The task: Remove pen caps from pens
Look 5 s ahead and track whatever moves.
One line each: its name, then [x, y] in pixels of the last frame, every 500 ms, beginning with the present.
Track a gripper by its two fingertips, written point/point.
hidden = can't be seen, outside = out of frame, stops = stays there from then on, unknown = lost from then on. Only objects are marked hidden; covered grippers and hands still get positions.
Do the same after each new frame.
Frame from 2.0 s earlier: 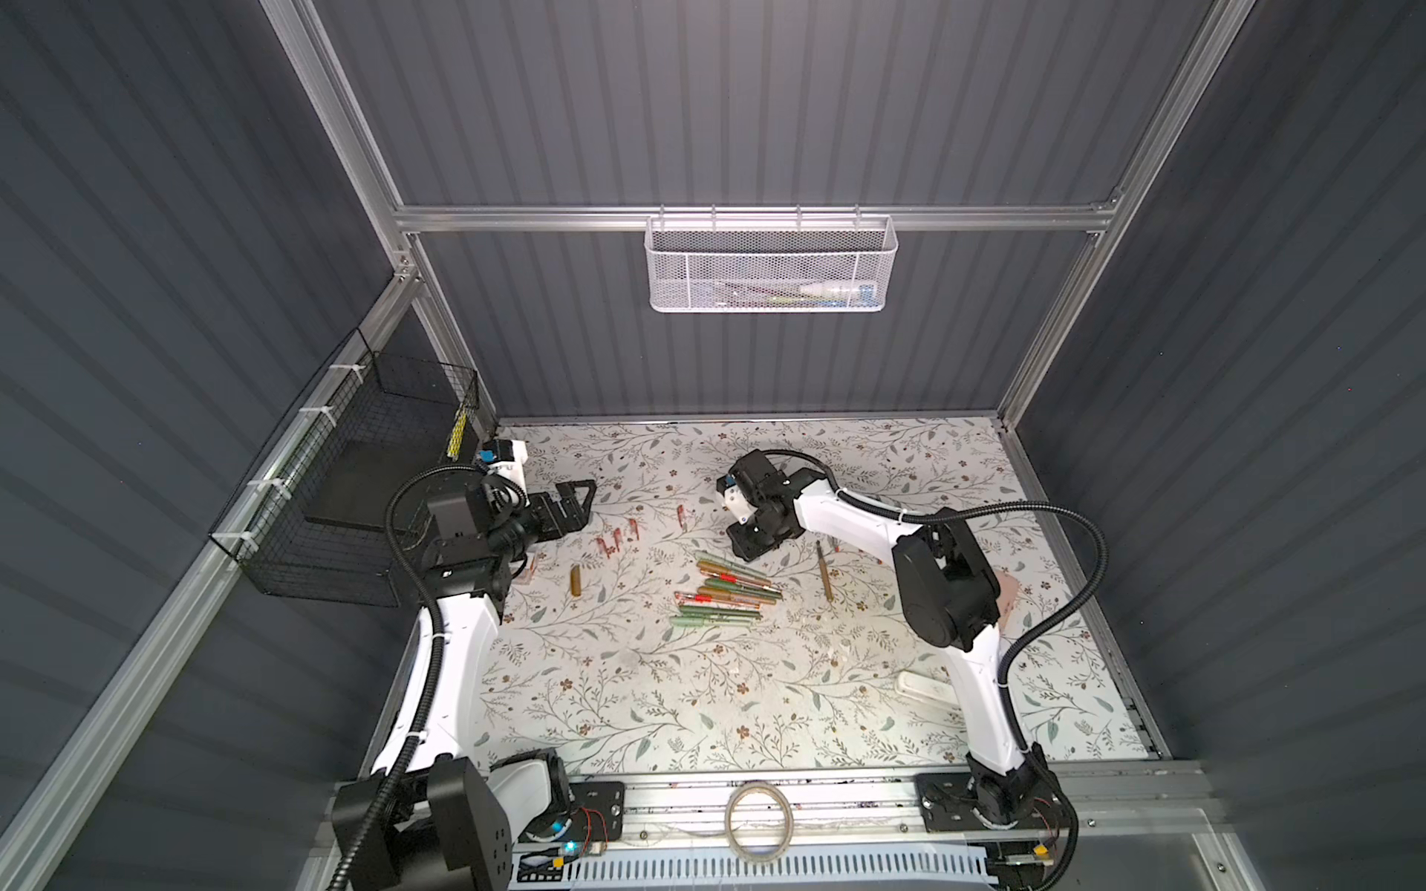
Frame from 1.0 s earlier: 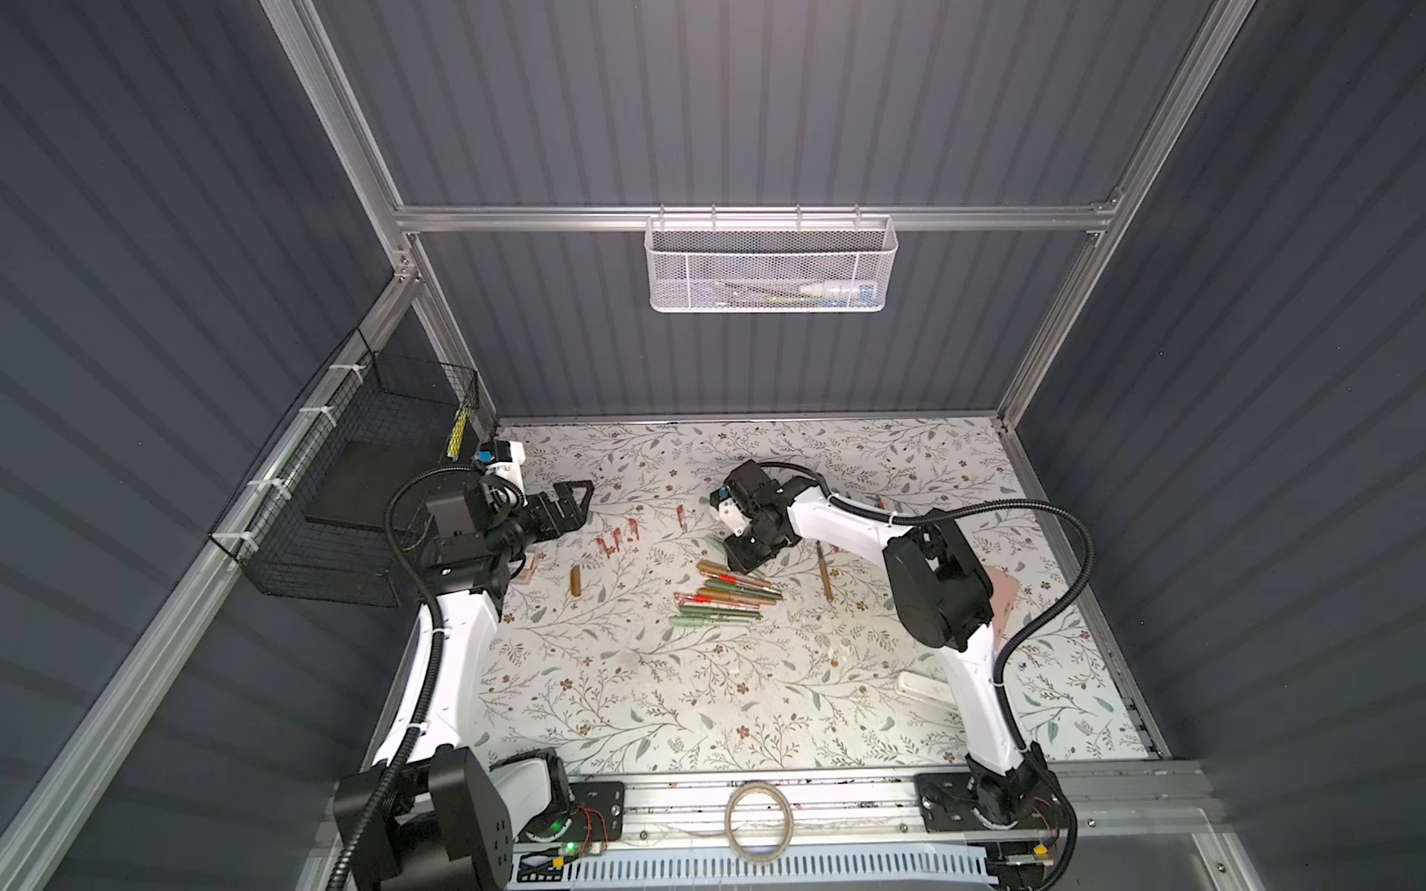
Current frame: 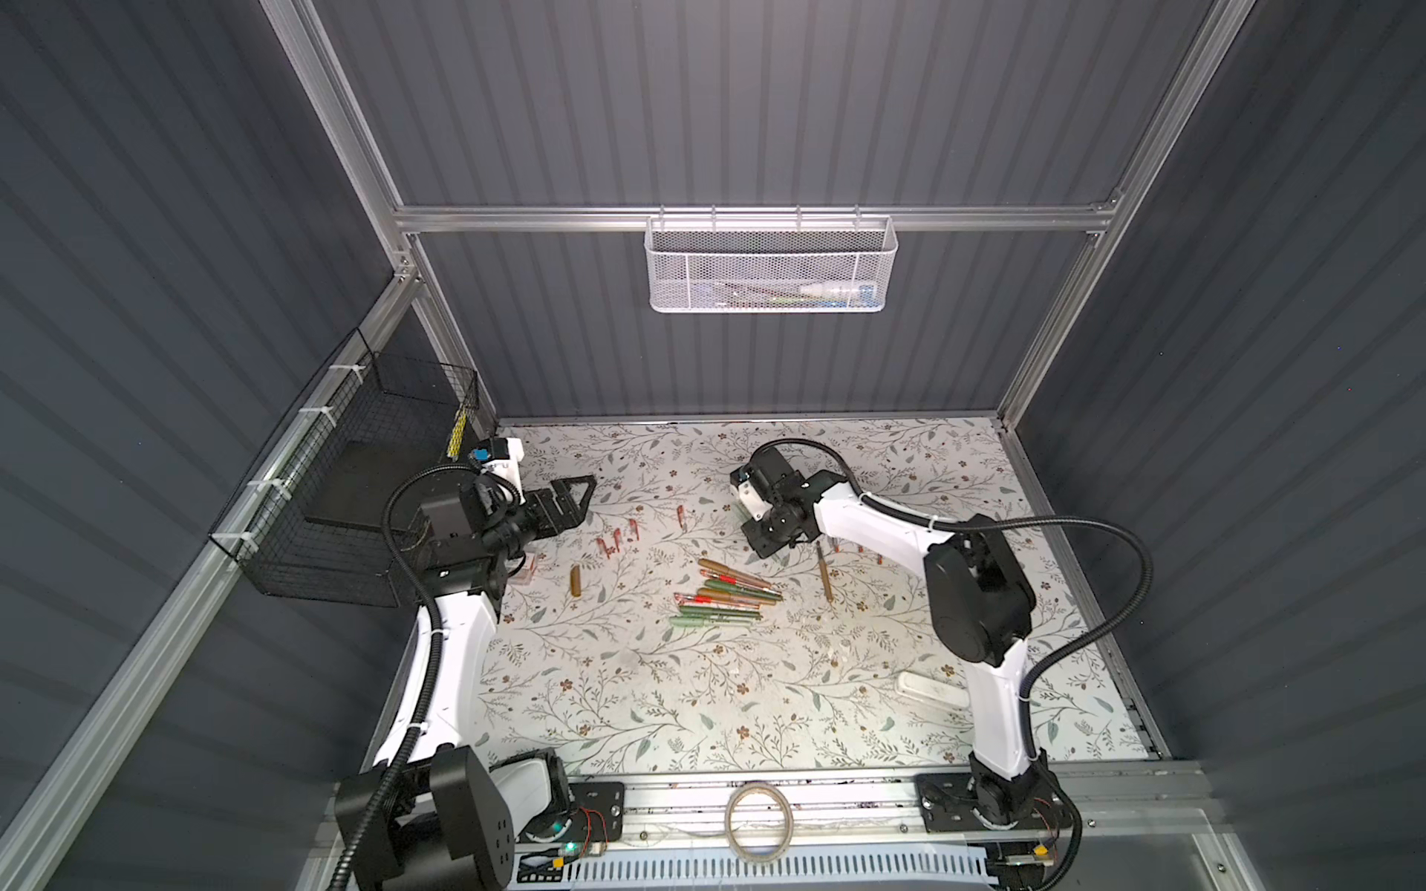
light green pen body: [753, 541] [744, 528] [711, 547] [687, 555] [681, 556] [676, 553] [690, 590] [715, 619] [802, 588] [859, 580] [862, 585]
light green pen cap: [729, 517] [729, 495] [703, 512] [683, 521] [678, 523] [676, 518] [653, 501] [622, 490] [635, 564] [637, 580] [644, 588]
robot's left gripper: [551, 490]/[591, 480] [596, 492]/[626, 486] [664, 516]/[682, 514] [675, 513]/[686, 513] [679, 511]/[682, 511] [678, 508]/[681, 507] [679, 513]/[682, 512] [621, 486]/[625, 484] [630, 560]/[634, 559] [632, 577]/[636, 575] [639, 587]/[643, 586]
robot's right gripper: [755, 540]/[759, 538] [735, 527]/[739, 525] [701, 548]/[705, 547] [678, 555]/[682, 553] [671, 556]/[680, 552] [666, 551]/[675, 547] [668, 559]/[672, 557] [710, 621]/[714, 620] [795, 588]/[799, 587] [858, 578]/[862, 578] [859, 599]/[863, 599]

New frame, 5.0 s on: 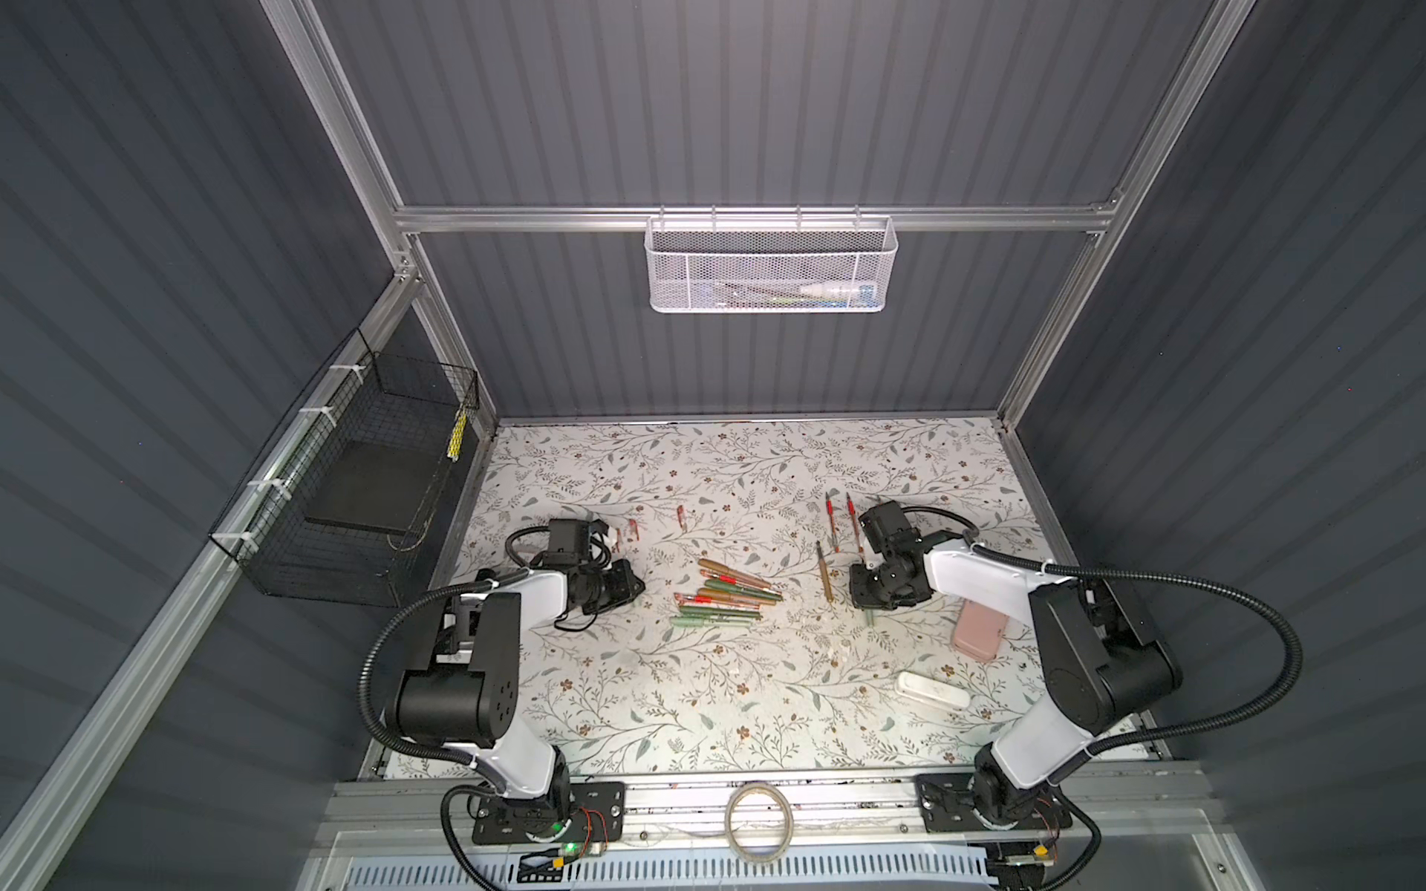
robot's left gripper: [639, 587]/[644, 586] [632, 587]/[647, 581] [595, 561]/[627, 550] [552, 540]/[594, 524] stops
robot's right gripper: [859, 598]/[863, 598] [857, 588]/[862, 588] [859, 587]/[865, 588] [860, 587]/[873, 588] [831, 546]/[848, 544] [754, 548]/[768, 541] [731, 566]/[743, 558] [731, 570]/[743, 561] [732, 572]/[743, 563] [724, 566]/[736, 557] [732, 576]/[742, 569]

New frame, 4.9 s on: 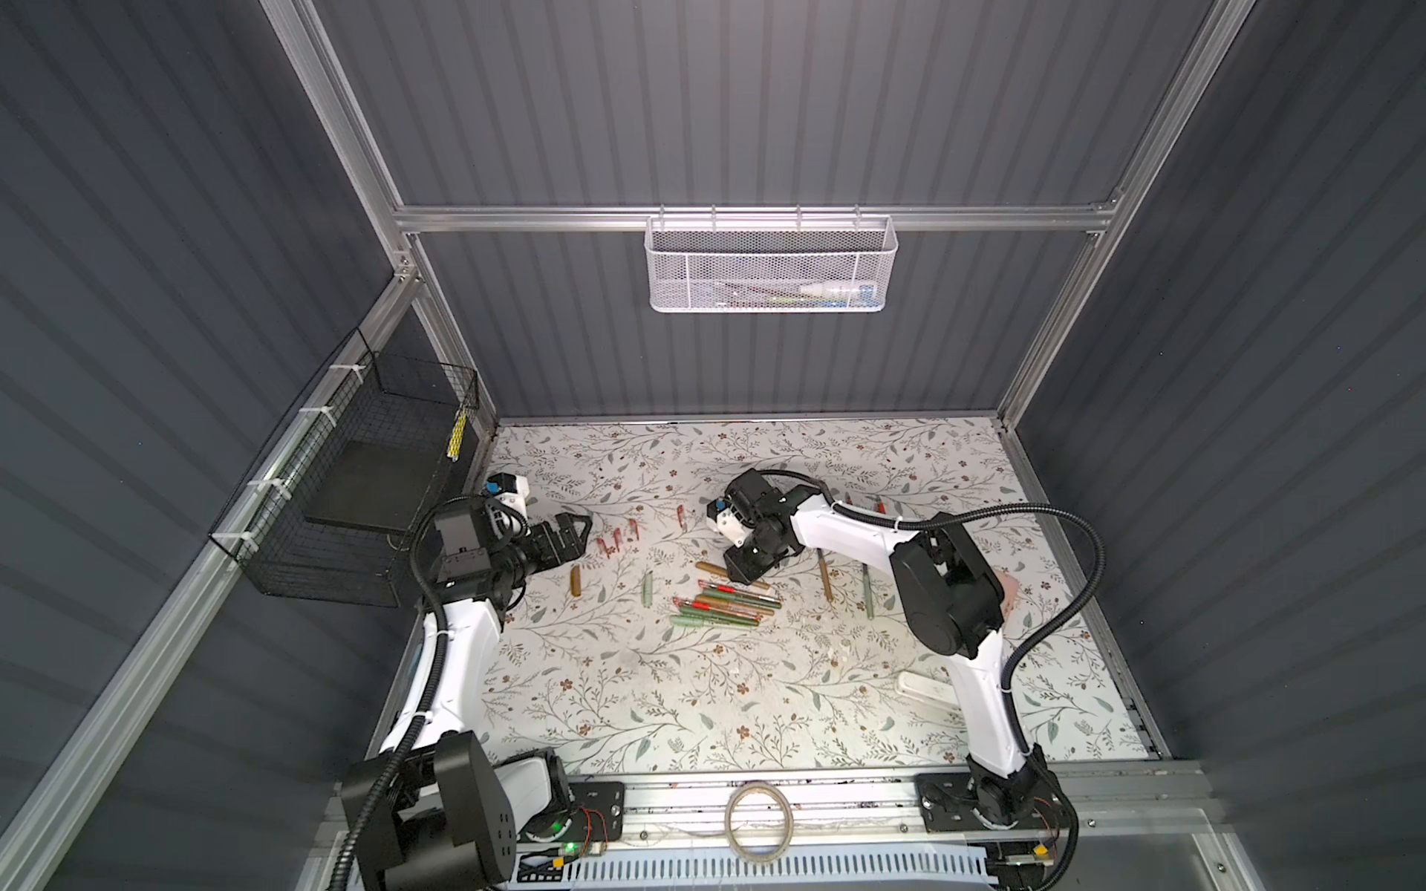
brown pen body: [742, 579] [751, 571] [760, 558] [762, 546] [742, 559] [721, 563] [717, 560] [712, 561] [708, 567] [702, 568] [726, 603]
brown pen cap: [711, 568] [724, 552] [739, 532] [748, 515] [732, 525] [714, 530] [714, 526] [710, 528] [702, 531] [693, 530] [634, 481]
robot's left gripper: [542, 535]/[586, 521] [542, 535]/[586, 521] [549, 524]/[591, 512] [630, 482]/[663, 478] [688, 510]/[710, 500] [709, 512]/[722, 506] [722, 520]/[724, 519] [720, 520]/[723, 519] [713, 525]/[715, 524] [699, 528]/[702, 527] [595, 447]/[600, 445]
robot's right gripper: [729, 578]/[740, 570] [742, 566]/[746, 563] [756, 559]/[759, 556] [761, 542]/[765, 541] [737, 551]/[741, 550] [714, 558]/[718, 557] [709, 554]/[713, 553] [702, 564]/[706, 563] [699, 575]/[702, 574] [693, 578]/[696, 577] [733, 635]/[736, 633]

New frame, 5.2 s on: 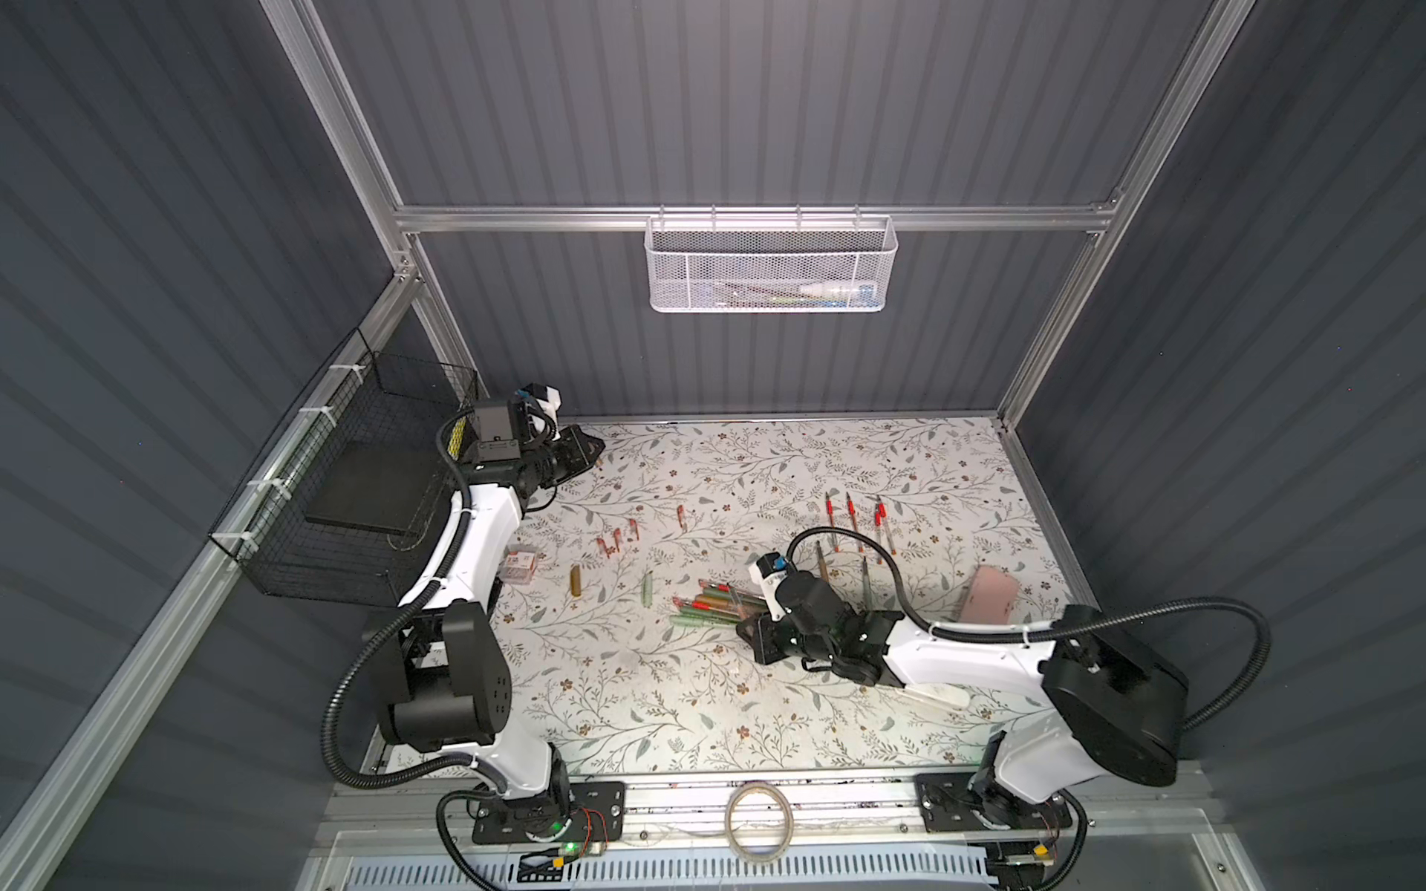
brown pen body: [744, 628] [786, 596] [809, 576] stops
brown pen cap: [597, 450] [593, 518] [592, 563] [596, 573] stops
robot's left gripper: [598, 446]/[602, 444] [588, 533]/[593, 532] [595, 574]/[600, 574] [595, 575]/[603, 573] [582, 559]/[603, 554] [554, 544]/[591, 537] [541, 546]/[585, 534] stops
robot's right gripper: [738, 629]/[742, 628] [788, 598]/[792, 598] [808, 585]/[811, 585] [804, 585]/[808, 586] [801, 573]/[805, 573] [804, 576]/[812, 576] [800, 570]/[814, 569] [743, 554]/[757, 549] [739, 585]/[752, 578] stops

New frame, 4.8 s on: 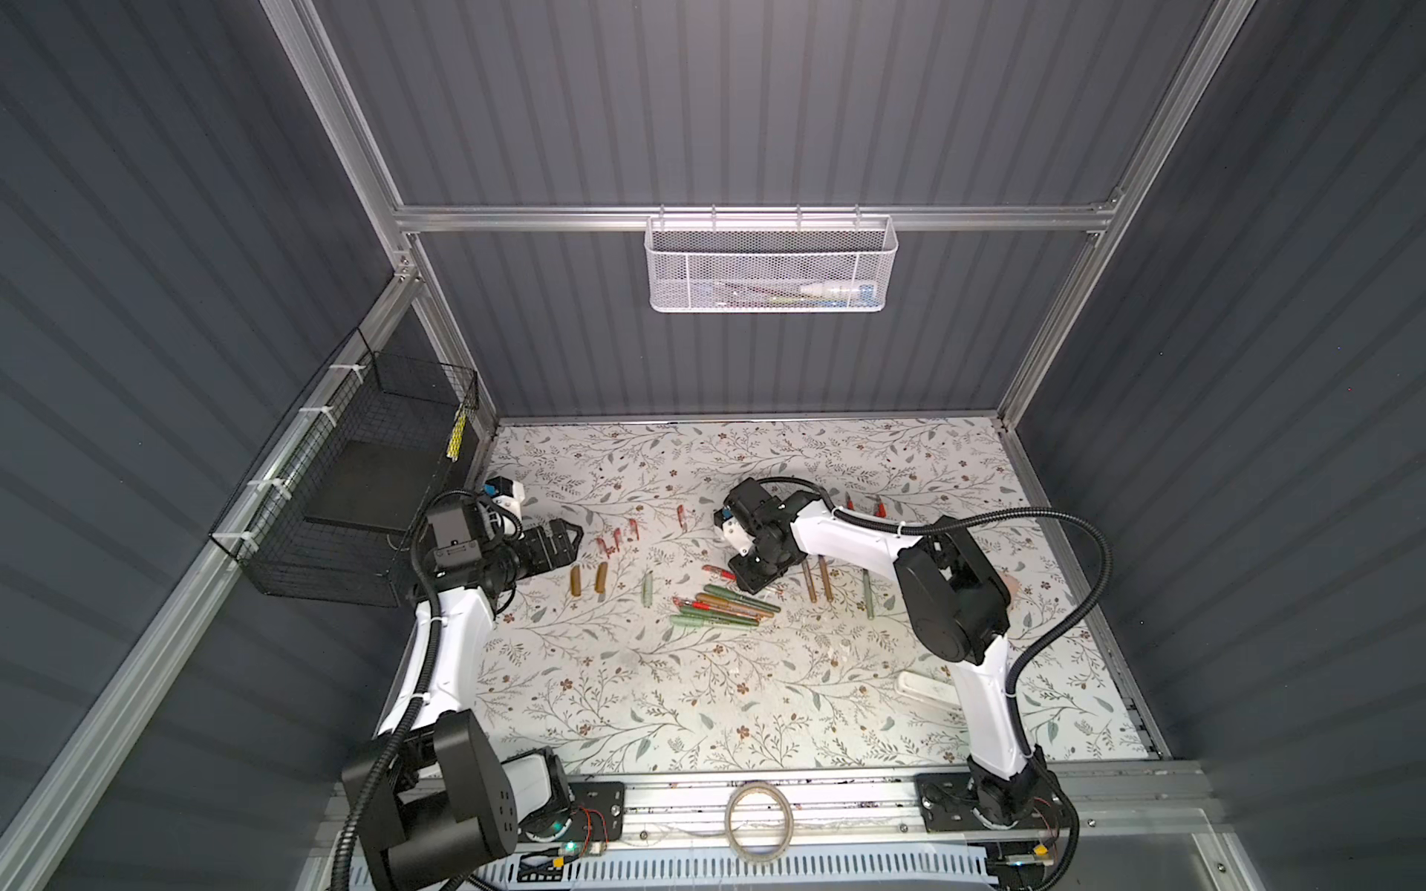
red gel pen body: [740, 581] [753, 566] [754, 548] [740, 537] [711, 545] [699, 552] [697, 551] [699, 550] [700, 550] [700, 554] [717, 603]
translucent red pen cap: [713, 568] [731, 544] [738, 517] [729, 502] [703, 511] [694, 518] [693, 518] [694, 515] [695, 515] [695, 516] [658, 458]
robot's left gripper: [531, 545]/[578, 531] [533, 544]/[579, 531] [604, 492]/[638, 488] [685, 509]/[702, 510] [697, 513]/[707, 513] [700, 511]/[703, 510] [702, 512]/[704, 512] [702, 509]/[704, 509] [700, 510]/[706, 509] [700, 512]/[702, 511] [650, 434]/[652, 433]
robot's right gripper: [739, 587]/[751, 579] [757, 574]/[759, 573] [761, 534]/[763, 533] [739, 547]/[741, 547] [705, 560]/[706, 560] [695, 558]/[697, 557] [696, 560]/[699, 560] [690, 558]/[692, 558] [693, 558]/[695, 558] [693, 562]/[696, 562] [709, 623]/[711, 622]

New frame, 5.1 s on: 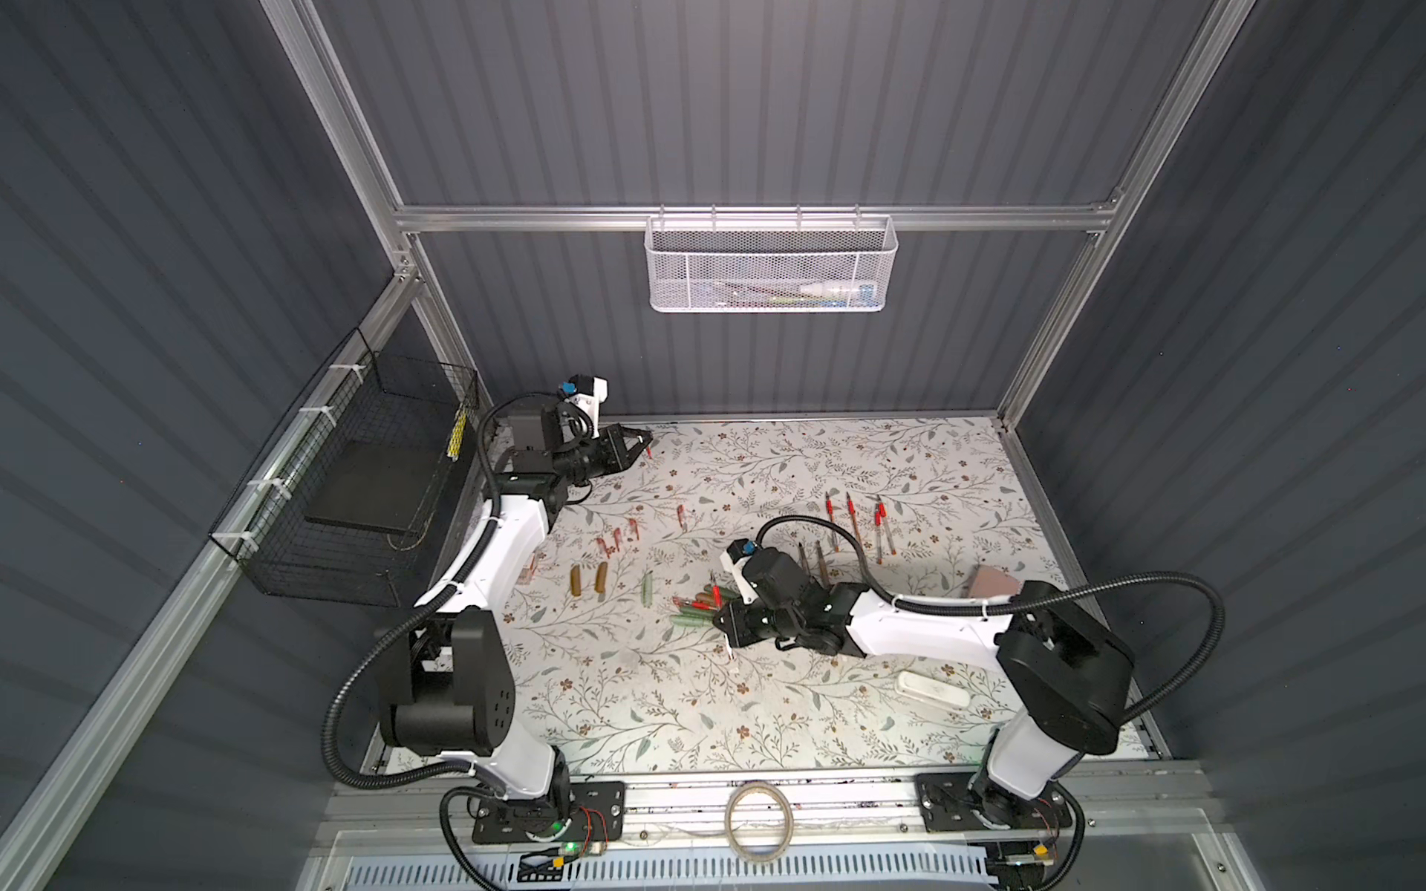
red gel pen body: [722, 615] [798, 564] [831, 533] [850, 512] [849, 498] [844, 502] [841, 512] stops
translucent red pen cap: [648, 443] [644, 515] stops
robot's left gripper: [647, 437]/[650, 437] [643, 511]/[646, 510] [651, 504]/[654, 503] [645, 512]/[657, 508] [625, 490]/[649, 484] [566, 485]/[604, 480] [540, 488]/[584, 478] [534, 488]/[580, 476] stops
robot's right gripper: [715, 620]/[718, 619] [789, 566]/[791, 566] [835, 546]/[837, 546] [845, 515]/[847, 515] [846, 498]/[849, 498] [841, 511]/[844, 511] [835, 517]/[842, 517] [832, 512]/[841, 512] [751, 563]/[765, 554] [738, 592]/[751, 581] [735, 594]/[747, 584]

